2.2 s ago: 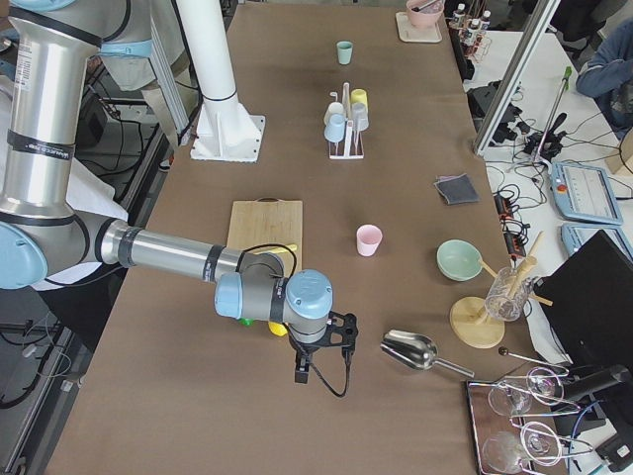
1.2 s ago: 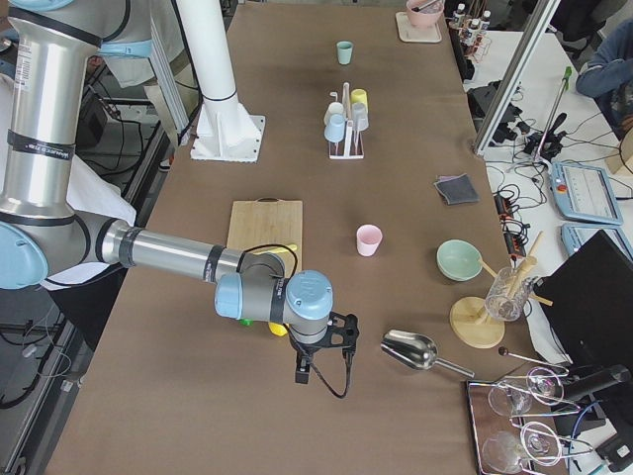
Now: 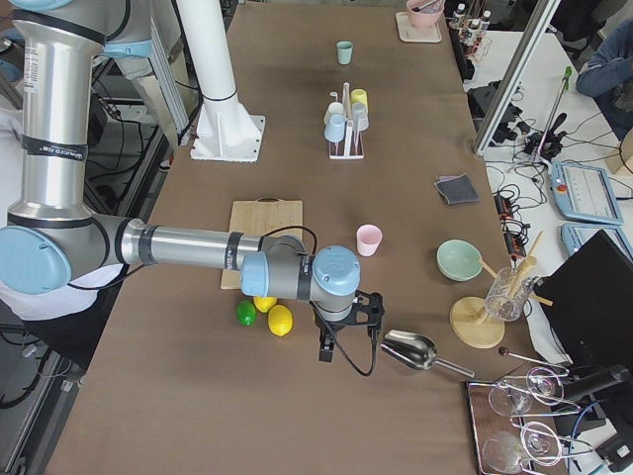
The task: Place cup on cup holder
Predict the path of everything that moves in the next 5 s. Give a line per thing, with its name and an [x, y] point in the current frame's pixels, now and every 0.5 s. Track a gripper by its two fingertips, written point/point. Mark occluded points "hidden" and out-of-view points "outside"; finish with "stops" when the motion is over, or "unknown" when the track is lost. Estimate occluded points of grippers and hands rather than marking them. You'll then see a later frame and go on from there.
robot's left gripper: outside/[352, 1] outside/[352, 1] outside/[354, 1] outside outside/[368, 4] [375, 2]/[376, 12] [382, 8]/[381, 18] [382, 22]/[381, 32] [376, 32]/[375, 42] [368, 39]/[366, 50] [362, 46]/[359, 56]
robot's right gripper: [332, 316]/[328, 351] [365, 271]/[364, 303] [384, 252]/[386, 281] [400, 229]/[405, 255] [411, 205]/[421, 228] [405, 192]/[421, 211] [396, 192]/[417, 206] [392, 190]/[417, 200] [384, 197]/[410, 204] [378, 208]/[405, 214] [368, 216]/[394, 221]

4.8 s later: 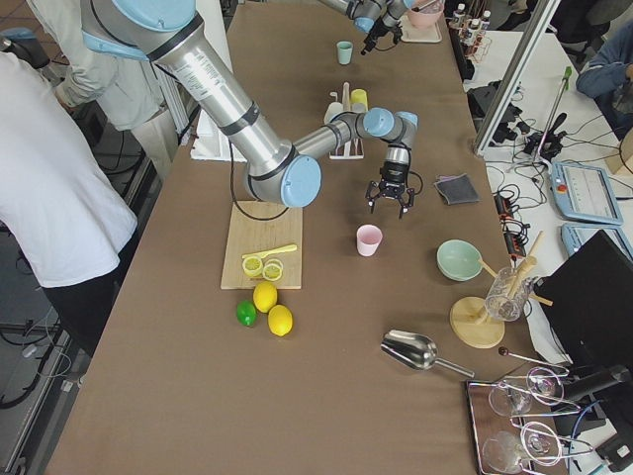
robot's left gripper: [364, 44]/[361, 55] [359, 46]/[357, 56] [356, 49]/[352, 59] [353, 52]/[349, 61] [351, 54]/[347, 63] [349, 53]/[344, 63] [347, 53]/[342, 63] [345, 54]/[340, 63] stops
robot's right gripper: [372, 214]/[398, 219] [365, 217]/[391, 221] [361, 218]/[386, 223] [353, 223]/[379, 228] [351, 227]/[377, 231] [350, 233]/[377, 237] [352, 239]/[379, 242] [353, 245]/[379, 248] [353, 248]/[380, 251] [353, 252]/[380, 254] [354, 255]/[381, 257]

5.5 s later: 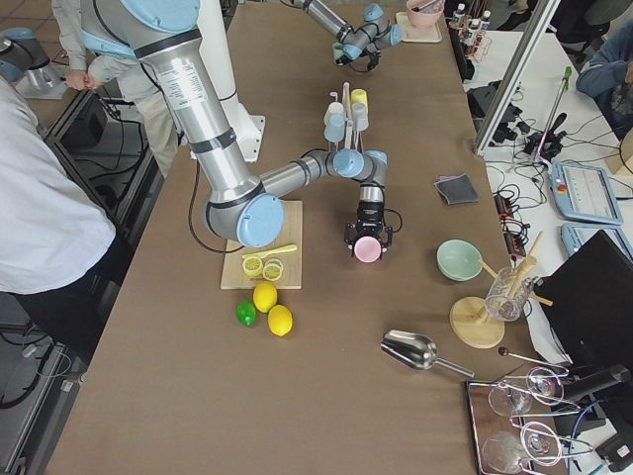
pink cup: [368, 248] [374, 246] [379, 244] [385, 241] [391, 232] [398, 226] [404, 220] [408, 208] [412, 186] [414, 164] [416, 145]
mint green cup: [340, 53] [340, 53] [340, 52] [339, 51] [341, 40] [352, 22] [363, 4] [376, 10] [391, 25] [399, 34] [399, 35]
robot's left gripper: [342, 53]/[336, 63] [342, 53]/[336, 62] [341, 53]/[335, 62] [339, 53]/[334, 59] [340, 41]/[335, 47] [352, 19]/[347, 25] [362, 3]/[358, 12] [377, 6]/[374, 16] [393, 26]/[388, 37] [411, 34]/[405, 44] [423, 26]/[417, 35]
robot's right gripper: [353, 257]/[379, 260] [356, 259]/[377, 261] [365, 256]/[386, 258] [373, 251]/[395, 254] [381, 241]/[403, 247] [391, 228]/[406, 238] [401, 222]/[412, 235] [405, 208]/[413, 224] [407, 184]/[417, 201] [408, 156]/[420, 172] [406, 137]/[420, 152]

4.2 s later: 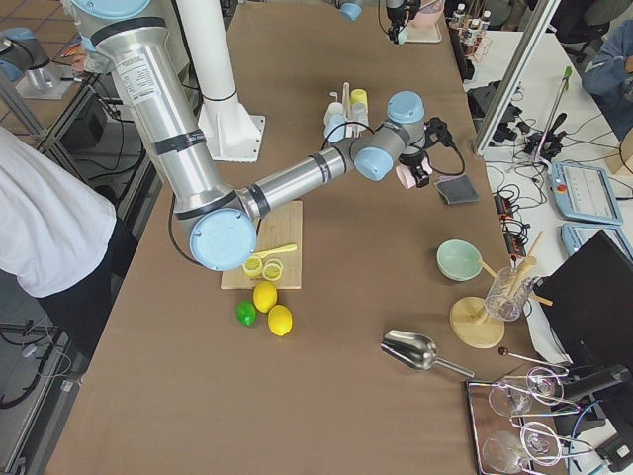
pink cup: [413, 173] [415, 155] [417, 137] [413, 121] [403, 108] hidden hidden hidden hidden hidden hidden
mint green cup: [399, 34] [399, 34] [399, 35] [386, 41] [362, 51] [344, 57] [336, 63] [335, 70] [336, 73] [336, 76] [336, 79]
robot's left gripper: [401, 33]/[396, 43] [419, 32]/[413, 42] [417, 27]/[411, 36] [394, 42]/[388, 50] [373, 47]/[366, 55] [350, 56]/[343, 63] [346, 61]/[339, 70] [345, 66]/[338, 74] [345, 68]/[338, 77] [345, 73]/[338, 82] [346, 76]/[338, 85]
robot's right gripper: [409, 170]/[420, 186] [407, 146]/[419, 161] [408, 130]/[423, 144] [415, 110]/[432, 122] [400, 93]/[418, 102] [388, 81]/[405, 89] [378, 80]/[397, 87] [369, 85]/[387, 89] [366, 94]/[384, 97] [363, 97]/[381, 99] [362, 102]/[380, 104]

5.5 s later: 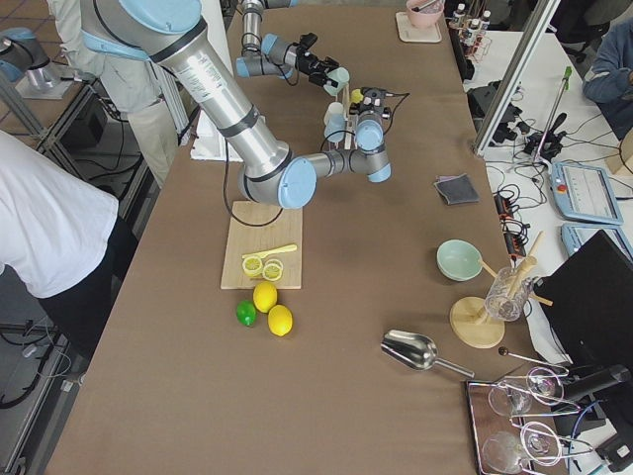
mint green cup: [336, 81] [336, 82] [336, 83] [336, 84] [335, 88] [333, 96] stops
robot's left gripper: [346, 77]/[338, 86] [346, 78]/[339, 87] [346, 79]/[339, 88] [346, 80]/[339, 90] [346, 80]/[338, 90] [346, 77]/[336, 89] [354, 59]/[345, 70] [393, 16]/[385, 30] outside/[422, 9] [430, 5]/[425, 26] [423, 17]/[416, 36]
robot's right gripper: [362, 102]/[380, 104] [360, 103]/[378, 105] [360, 104]/[377, 106] [359, 104]/[376, 106] [357, 104]/[380, 107] [358, 104]/[381, 107] [362, 103]/[386, 106] [379, 103]/[403, 108] [391, 113]/[415, 122] [403, 136]/[423, 151] [415, 172]/[430, 192]

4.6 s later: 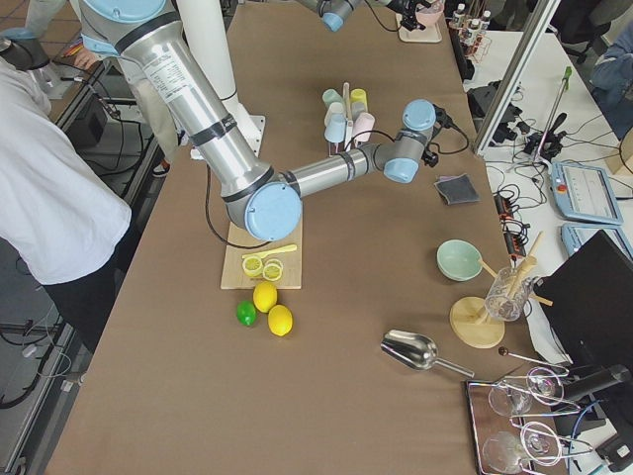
robot's left gripper: [430, 8]/[425, 29] [418, 20]/[411, 38] [401, 15]/[396, 29] outside/[371, 4] outside outside/[349, 2] outside/[354, 1] outside/[354, 0] outside/[354, 0] stops
robot's right gripper: [407, 146]/[427, 162] [416, 182]/[430, 203] [405, 202]/[413, 225] [381, 208]/[382, 233] [353, 253]/[347, 280] [330, 306]/[324, 338] [311, 343]/[309, 379] [313, 345]/[308, 382] [319, 339]/[316, 376] [327, 333]/[324, 370] [327, 334]/[324, 370]

